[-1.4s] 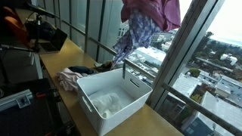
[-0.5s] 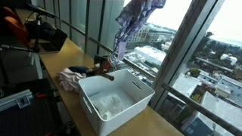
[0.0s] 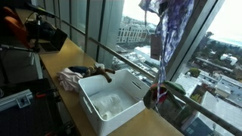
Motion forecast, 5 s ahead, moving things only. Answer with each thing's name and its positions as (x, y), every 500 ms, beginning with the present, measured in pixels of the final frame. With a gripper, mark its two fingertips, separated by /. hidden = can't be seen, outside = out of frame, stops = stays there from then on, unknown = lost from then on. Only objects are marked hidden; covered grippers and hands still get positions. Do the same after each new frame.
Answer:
magenta shirt: hidden hidden hidden (138, 3) (125, 15) (121, 31) (115, 55) (107, 91) stops
purple checked garment: (170, 21) (157, 24) (143, 28) (130, 35) (121, 48) (119, 62) (115, 79) (111, 95) stops
red and green plush toy: (162, 94) (150, 94) (137, 94) (126, 95) (121, 96) (121, 97) (121, 97) hidden hidden hidden hidden
gripper: outside outside outside outside (133, 5)/(132, 4) (134, 21)/(133, 20) (127, 40)/(125, 38) (125, 47)/(118, 42) (103, 35)/(95, 29) (87, 43)/(80, 38) (83, 56)/(77, 51)

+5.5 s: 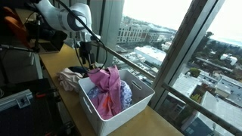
brown plush moose: (99, 73) (99, 73) (99, 73) (98, 72) (104, 63) (121, 49) (119, 58) (112, 78) (109, 85) stops
gripper: (91, 68)/(85, 64) (89, 78)/(83, 73) (89, 83)/(84, 78) (87, 81)/(85, 78) (95, 64)/(94, 63) (110, 46)/(109, 45) (108, 54)/(107, 54) (103, 58)/(101, 54) (96, 49)/(91, 44) (86, 57)/(82, 52) (79, 70)/(75, 65)

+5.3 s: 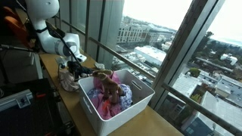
pale pink garment: (70, 80) (71, 80) (77, 75) (84, 68) (95, 57) (111, 56) (116, 71) (110, 81) (106, 86) (105, 90) (105, 90)
gripper: (76, 81)/(73, 76) (76, 84)/(74, 80) (79, 80)/(79, 79) (89, 66)/(89, 66) (97, 51)/(97, 51) (117, 51)/(117, 51) (122, 59)/(122, 59) (104, 68)/(103, 66) (102, 70)/(100, 64) (98, 63)/(95, 58) (85, 54)/(82, 51)

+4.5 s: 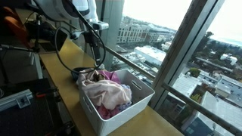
dark navy cloth: (82, 74) (82, 74) (82, 74) (82, 74) (80, 77) (85, 73) (89, 69) (107, 54) (131, 46) (138, 44) (130, 52)
light grey cloth: hidden hidden hidden hidden hidden hidden (88, 73) (101, 61) (122, 51) (129, 53) (122, 64)
gripper: (99, 64)/(96, 59) (85, 54)/(82, 50) (87, 63)/(83, 59) (86, 73)/(82, 69) (83, 82)/(79, 78) (82, 80)/(81, 78) (88, 67)/(87, 66) (104, 45)/(103, 44) (127, 32)/(126, 32) (137, 26)/(136, 26) (123, 35)/(122, 35)

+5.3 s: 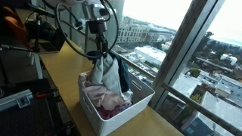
purple checked garment: (111, 98) hidden hidden hidden hidden (116, 99) (115, 99) (114, 97) stops
pale pink garment: (105, 93) (106, 96) (106, 97) (106, 97) (108, 99) (111, 102) (112, 102) (110, 100) stops
dark navy cloth: (116, 69) (110, 76) (108, 78) (109, 79) (112, 84) (111, 85) (109, 84) (108, 83) stops
light grey cloth: (110, 77) (106, 86) (105, 90) (106, 90) (110, 98) (109, 100) (106, 99) (104, 97) (102, 95) stops
white plastic basket: (115, 100) (115, 100) (115, 100) (115, 100) (115, 100) (114, 100) (113, 98) (112, 97) stops
gripper: (106, 58)/(105, 58) (91, 75)/(89, 73) (91, 73)/(89, 68) (94, 74)/(91, 69) (99, 85)/(98, 83) (98, 98)/(97, 97) (89, 91)/(88, 87) (96, 80)/(90, 72) (90, 58)/(81, 54) (95, 41)/(86, 39) (105, 41)/(97, 39)

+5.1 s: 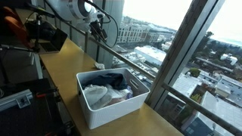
small whitish cloth item: (99, 66) (99, 66) (99, 66) (99, 66) (98, 66) (100, 65) (112, 53) (122, 46) (129, 47) (133, 54) (136, 63)
gripper: (105, 42)/(98, 40) (106, 50)/(100, 48) (108, 60)/(102, 57) (106, 66)/(101, 63) (102, 70)/(97, 67) (104, 68)/(102, 67) (113, 57)/(113, 56) (127, 47)/(126, 47) (133, 49)/(133, 49) (139, 58)/(138, 57) (142, 64)/(141, 64)

